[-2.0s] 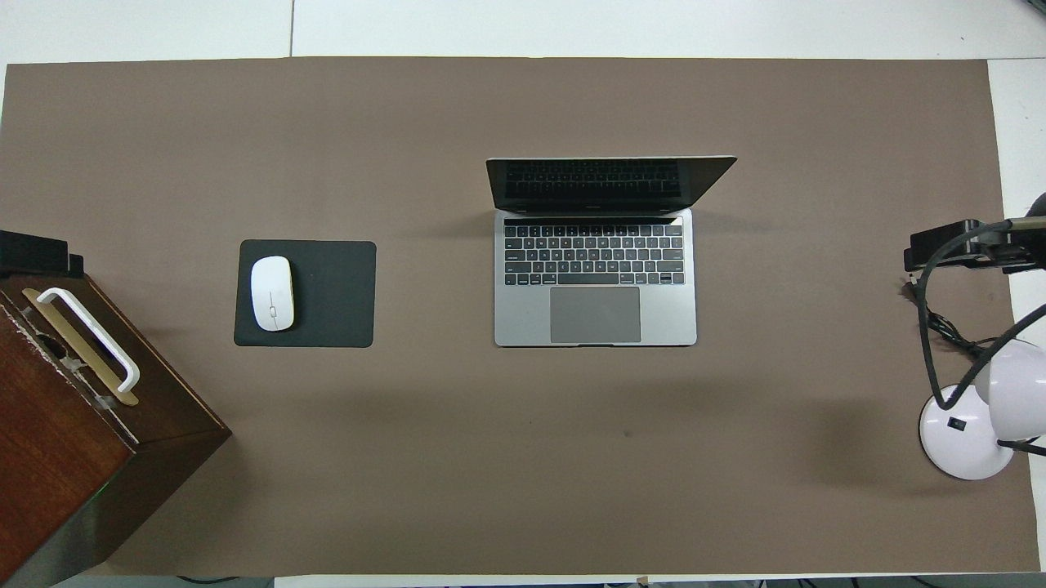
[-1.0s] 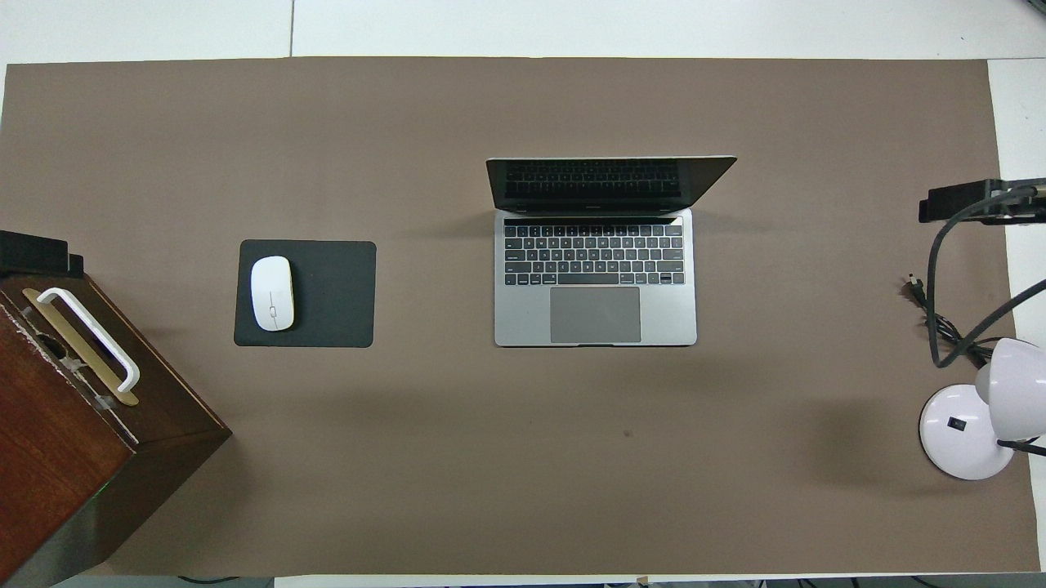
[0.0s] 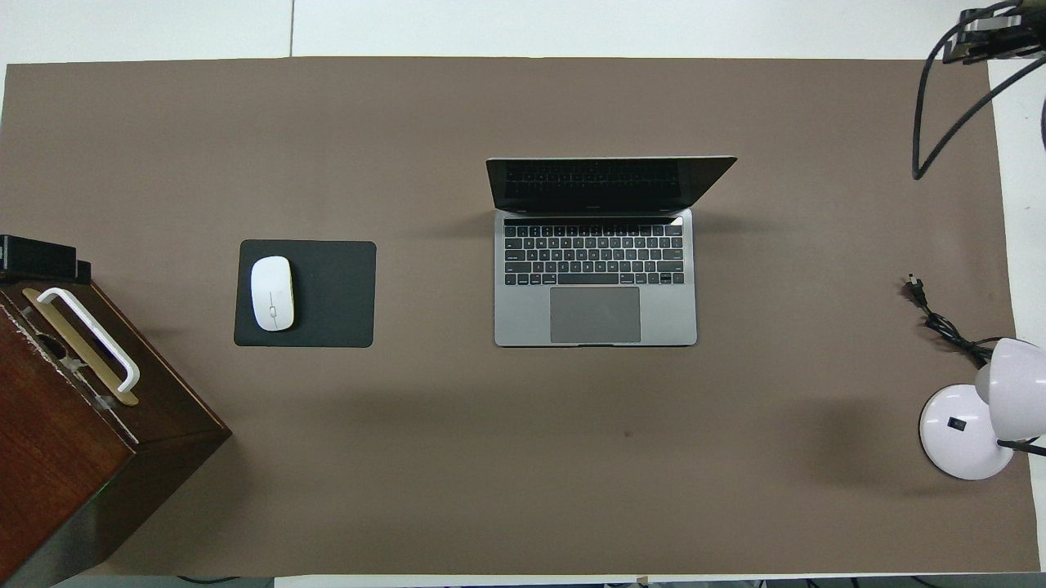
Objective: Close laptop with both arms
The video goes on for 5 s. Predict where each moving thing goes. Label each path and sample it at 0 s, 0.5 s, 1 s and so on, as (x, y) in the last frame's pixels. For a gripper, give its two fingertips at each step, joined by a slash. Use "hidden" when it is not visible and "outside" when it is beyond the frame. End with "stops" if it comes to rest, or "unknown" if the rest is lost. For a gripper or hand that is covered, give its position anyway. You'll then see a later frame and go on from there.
robot's left gripper: (78, 273)/outside (51, 257)/(10, 261) (65, 233)/(64, 233) (181, 235)/(181, 235) (303, 265)/(302, 265) (384, 282)/(384, 281) (460, 291)/(459, 291) (496, 306)/(496, 306) (505, 318)/(505, 318) (513, 329)/(513, 329) (512, 331)/(512, 330)
robot's right gripper: (969, 50)/(949, 49) (838, 4)/(837, 4) (691, 39)/(690, 39) (630, 72)/(629, 72) (618, 95)/(618, 95) (626, 107)/(625, 107) (631, 121)/(630, 121) (623, 132)/(622, 132) (632, 142)/(632, 142) (644, 162)/(643, 162) (652, 181)/(651, 180)

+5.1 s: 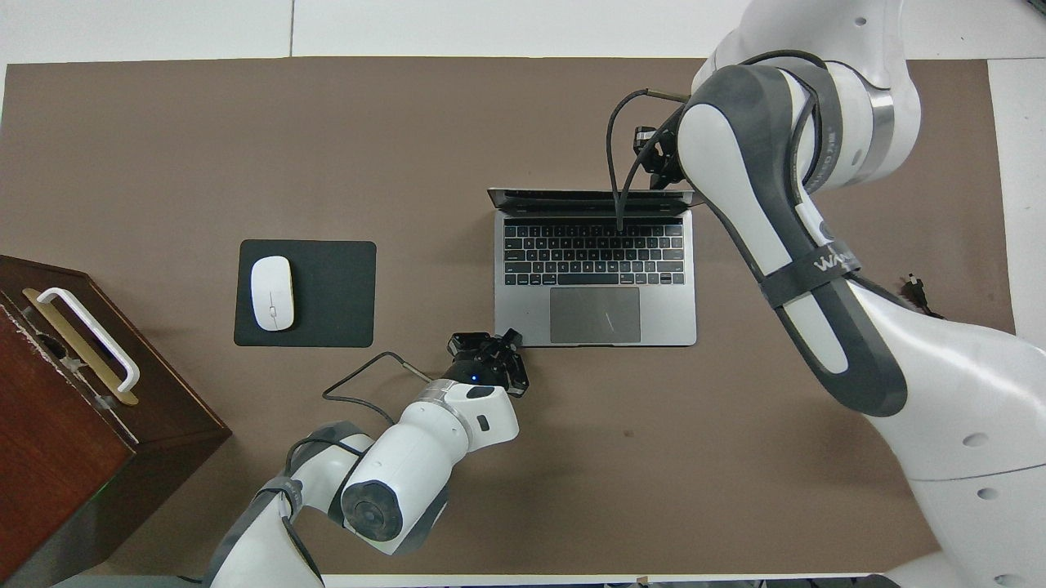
robot's left gripper: (512, 332)/(511, 331) (510, 334)/(510, 334) (510, 334)/(510, 334) (510, 334)/(510, 334) (510, 334)/(510, 334) (510, 334)/(510, 334) (510, 334)/(510, 334) (510, 334)/(510, 334) (495, 329)/(494, 328) (440, 365)/(439, 364) (353, 364)/(353, 363)
robot's right gripper: (655, 185)/(655, 185) (653, 225)/(653, 225) (631, 244)/(630, 244) (617, 250)/(616, 250) (617, 254)/(616, 253) (617, 253)/(616, 253) (657, 184)/(656, 184) (809, 84)/(768, 84) (988, 75)/(896, 82) (995, 166)/(903, 167) (1009, 192)/(916, 188)

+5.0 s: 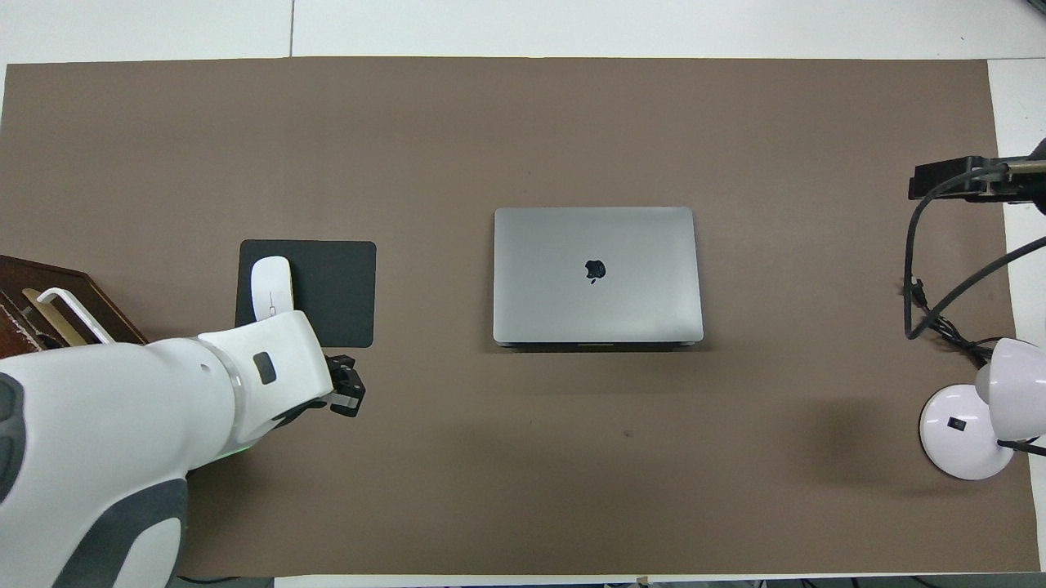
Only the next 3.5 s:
robot's left gripper: (349, 363)/(349, 363) (229, 347)/(221, 345) (136, 336)/(73, 332) (62, 310)/outside (25, 278)/outside (53, 262)/outside (61, 271)/outside (61, 271)/outside
robot's right gripper: (1010, 192)/(917, 188) (1028, 200)/(931, 195) (1027, 208)/(931, 204) (1028, 210)/(931, 210) (1022, 209)/(925, 211) stops

